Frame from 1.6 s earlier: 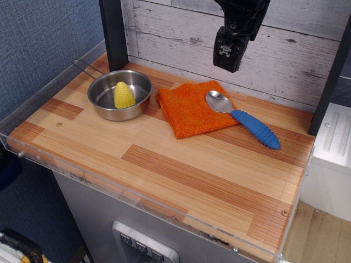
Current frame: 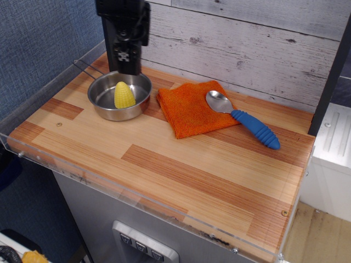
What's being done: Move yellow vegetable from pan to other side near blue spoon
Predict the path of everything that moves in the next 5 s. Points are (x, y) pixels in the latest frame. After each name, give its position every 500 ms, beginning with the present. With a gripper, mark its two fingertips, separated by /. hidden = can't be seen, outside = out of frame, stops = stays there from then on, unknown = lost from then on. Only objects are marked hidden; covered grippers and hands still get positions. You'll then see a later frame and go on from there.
yellow toy corn: (124, 96) (124, 96) (124, 96) (124, 96) (124, 96) (124, 94) (121, 77) (123, 58) (143, 31) (191, 51) (237, 85)
black robot gripper: (128, 74)/(135, 62) (124, 83)/(131, 71) (120, 91)/(127, 79) (116, 100)/(123, 88) (118, 105)/(124, 93) (120, 106)/(127, 94) (117, 89)/(124, 78) (118, 70)/(126, 60) (138, 45)/(144, 36) (183, 65)/(191, 55) (230, 99)/(238, 89)

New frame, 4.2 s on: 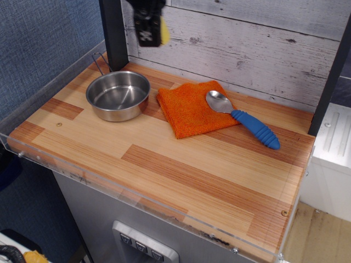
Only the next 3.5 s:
yellow toy corn: (157, 32) (213, 63) (250, 101) (243, 120) (236, 139) (230, 153) stops
black robot gripper: (150, 46)/(157, 37) (206, 77)/(214, 68) (242, 114)/(251, 104) (235, 134)/(244, 124) (227, 155)/(236, 143) (219, 172)/(230, 158) (223, 152)/(234, 136) (227, 117)/(238, 102)

